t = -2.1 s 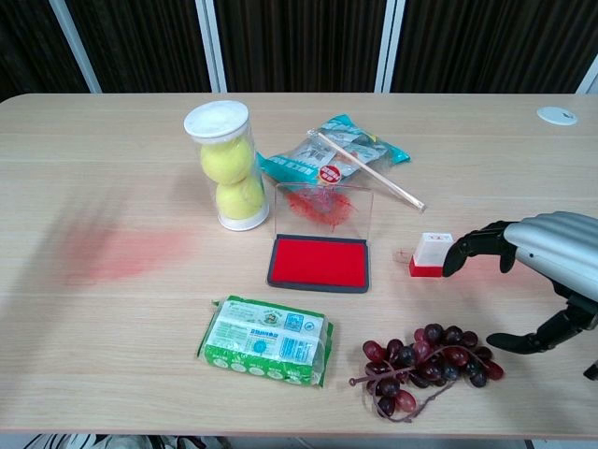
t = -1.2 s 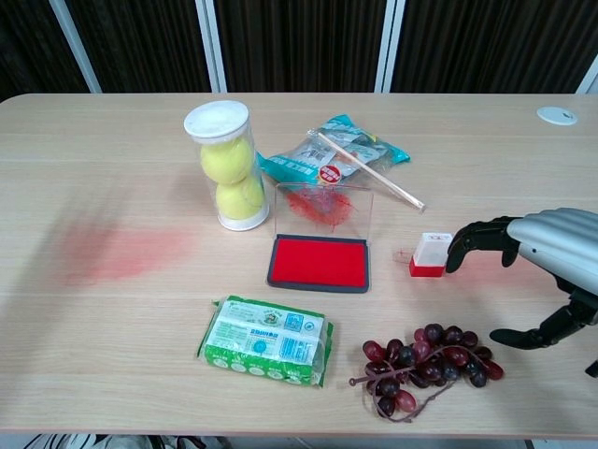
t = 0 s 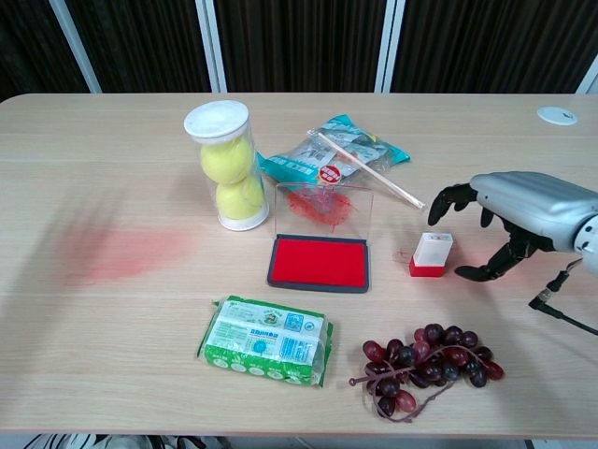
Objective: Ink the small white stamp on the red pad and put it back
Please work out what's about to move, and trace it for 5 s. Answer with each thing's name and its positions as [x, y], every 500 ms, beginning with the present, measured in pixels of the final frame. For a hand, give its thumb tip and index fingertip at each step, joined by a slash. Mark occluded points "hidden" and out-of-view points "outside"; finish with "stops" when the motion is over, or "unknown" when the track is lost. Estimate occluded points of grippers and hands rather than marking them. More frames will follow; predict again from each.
small white stamp with red base: [431, 255] [431, 255] [431, 255] [430, 256] [425, 256] [410, 245] [382, 238] [350, 241] [332, 245] [324, 251] [323, 244]
five-fingered robot hand: [455, 270]/[431, 224] [443, 266]/[428, 236] [437, 265]/[426, 239] [432, 261]/[423, 239] [428, 259]/[419, 239] [413, 249]/[405, 229] [384, 243]/[377, 222] [352, 246]/[346, 226] [333, 250]/[328, 230] [326, 256]/[320, 237] [325, 249]/[319, 229]

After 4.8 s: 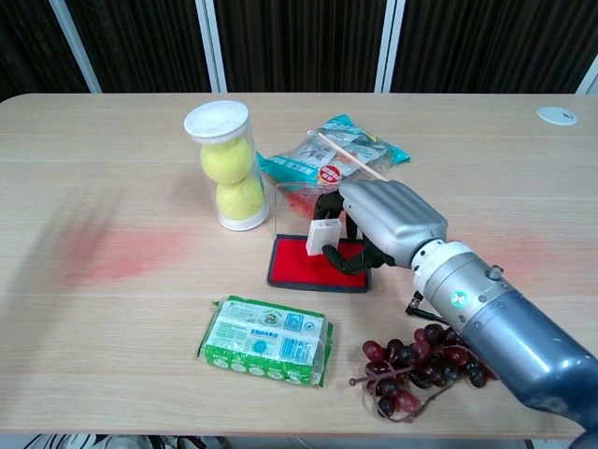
small white stamp with red base: [322, 242] [325, 247] [326, 241] [356, 222] [426, 223] [438, 234] [440, 237] stops
five-fingered robot hand: [324, 247]/[319, 227] [327, 252]/[321, 233] [328, 247]/[321, 226] [358, 227]/[351, 206] [428, 228]/[423, 207] [440, 238]/[435, 219] [442, 241]/[436, 223] [443, 242]/[437, 224] [445, 242]/[437, 224] [446, 243]/[435, 225] [447, 254]/[434, 227]

